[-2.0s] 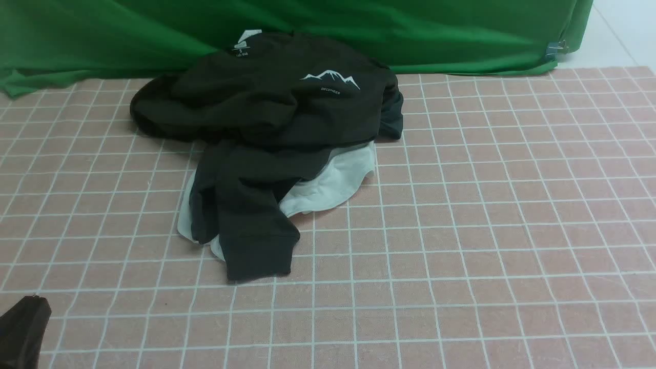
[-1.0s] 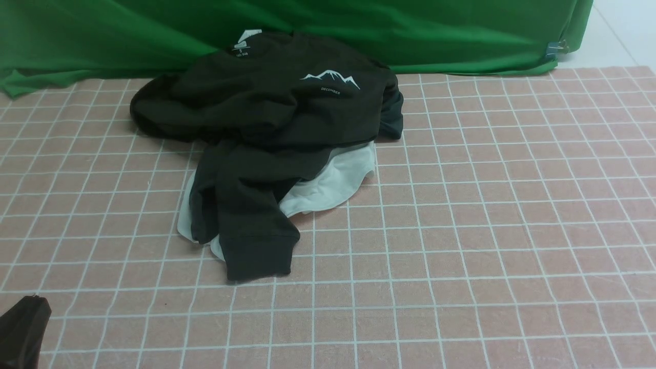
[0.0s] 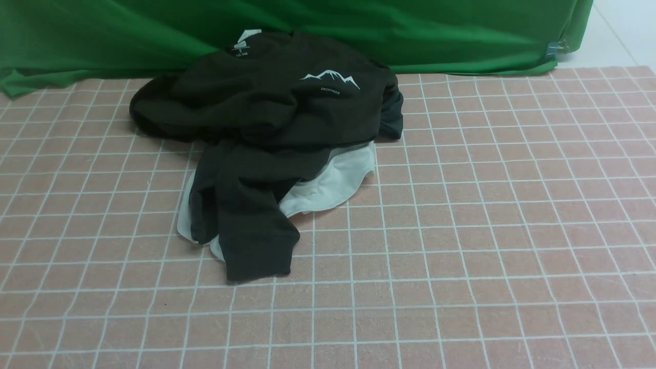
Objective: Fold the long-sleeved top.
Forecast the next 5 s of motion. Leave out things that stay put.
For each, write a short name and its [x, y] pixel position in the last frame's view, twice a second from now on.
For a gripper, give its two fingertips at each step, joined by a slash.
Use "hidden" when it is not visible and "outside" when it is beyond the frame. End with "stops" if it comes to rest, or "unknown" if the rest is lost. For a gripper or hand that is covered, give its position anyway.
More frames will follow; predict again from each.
black long-sleeved top: [269, 133] [269, 133] [269, 133] [269, 133] [269, 133] [269, 133] [263, 128] [254, 120] [234, 120] [187, 151] [198, 162]
robot's left gripper: outside outside [5, 197]/[8, 197] [199, 258]/[201, 259] [286, 290]/[287, 291] [264, 279]/[285, 301] [276, 281]/[292, 297] [260, 220]/[263, 222] [75, 173]/[79, 176] outside [2, 264]/[6, 268]
robot's right gripper: outside outside outside [616, 314]/[623, 312] [573, 324]/[583, 317] [570, 317]/[581, 308] [566, 311]/[578, 302] [563, 315]/[575, 306] [503, 234]/[519, 222] [387, 160]/[422, 152] [336, 141]/[376, 149]

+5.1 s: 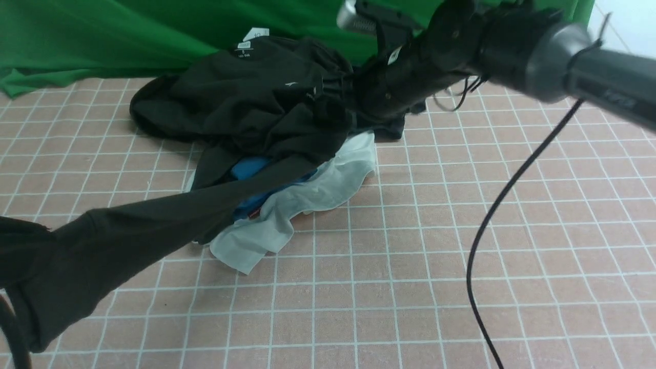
black long-sleeved top: [200, 164] [232, 122] [302, 104] [379, 178] [378, 272] [374, 272] [374, 272] [396, 234] [419, 196] [441, 159] [482, 207]
robot's left gripper: [2, 263]/[6, 267] outside outside outside/[3, 171] outside [7, 288]/[11, 293] [26, 302]/[30, 307] [35, 291]/[38, 295] [35, 291]/[39, 296] [81, 53]/[86, 57] [436, 298]/[438, 303]
robot's right gripper: [334, 155]/[371, 164] [353, 144]/[357, 144] outside [524, 193]/[531, 192] [411, 346]/[449, 323] [524, 263]/[571, 247] [526, 343]/[574, 347] outside [514, 363]/[520, 362] outside outside

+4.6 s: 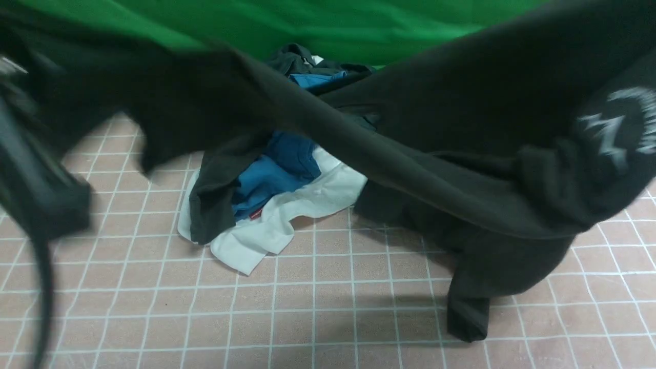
black long-sleeved top: [425, 144] [502, 229] [521, 241] [526, 241] [528, 242] [528, 243] [507, 220] [413, 165] [334, 118] [355, 197] [387, 288]
robot's left gripper: [157, 89]/[161, 94] [511, 348]/[514, 353] outside [484, 348]/outside [478, 341]/outside [472, 359]/outside [360, 163]/[360, 166] outside outside outside [67, 276]/[70, 279]

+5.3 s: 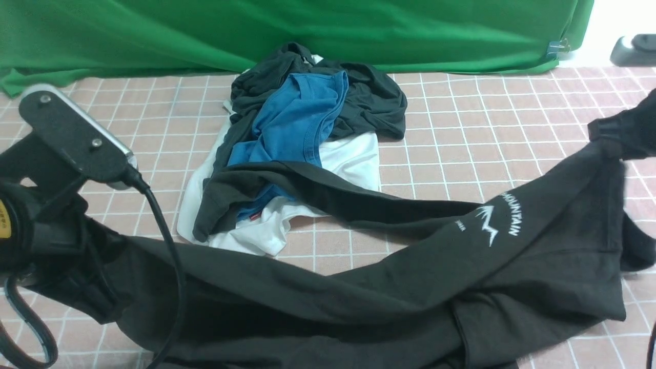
robot's left gripper: [91, 264]/[93, 267] [100, 259]/[102, 262] [104, 262]/[107, 265] [103, 265]/[106, 268] [103, 267]/[105, 270] [104, 267]/[107, 270] [108, 267]/[111, 270] [109, 268]/[111, 271] [107, 272]/[110, 274] [108, 271]/[111, 274] [114, 267]/[116, 269]
robot's right gripper: [614, 209]/[637, 211] [617, 296]/outside [581, 303]/[624, 318] [584, 294]/[602, 300] [588, 296]/[613, 303] [583, 285]/[617, 294] [574, 291]/[596, 296] [572, 265]/[598, 271] [586, 287]/[621, 293] [588, 292]/[620, 298] [578, 284]/[600, 289]

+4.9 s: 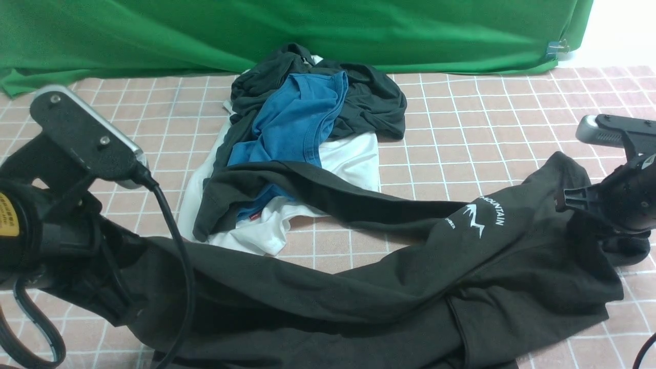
black long-sleeved top: [390, 287] [384, 283] [359, 265] [345, 142] [343, 129] [387, 130] [455, 30] [455, 95] [364, 244] [382, 236] [400, 228]
robot's left gripper: [114, 267]/[116, 270] [115, 267]/[118, 270] [73, 225]/[76, 228] outside outside outside outside [49, 142]/[52, 145] [10, 343]/[13, 346] outside [45, 301]/[48, 304]
robot's right gripper: [580, 284]/[601, 288] [570, 289]/[596, 294] [624, 232]/[629, 233] outside outside outside outside outside outside outside [614, 164]/[624, 164]

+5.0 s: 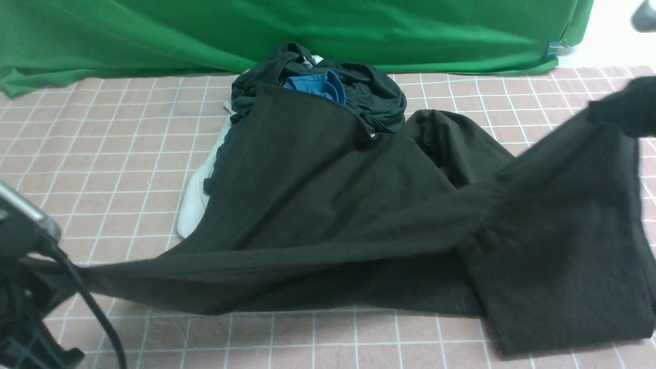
black long-sleeved top: [400, 228] [390, 231] [390, 231] [390, 231] [390, 231] [378, 247] [364, 266] [365, 265] [368, 262] [362, 266] [357, 269]
robot's left gripper: [45, 301]/[48, 304] [61, 315]/[64, 318] [70, 306]/[73, 308] [72, 314]/[75, 316] [73, 316]/[76, 318] [72, 316]/[75, 319] [51, 294]/[54, 297] [42, 305]/[45, 307] [34, 296]/[37, 299] [24, 292]/[27, 294] [24, 291]/[27, 294]
robot's right gripper: [614, 164]/[624, 164] [589, 268]/[639, 263] outside outside outside outside outside outside [605, 317]/[610, 313] outside [564, 306]/[616, 292]

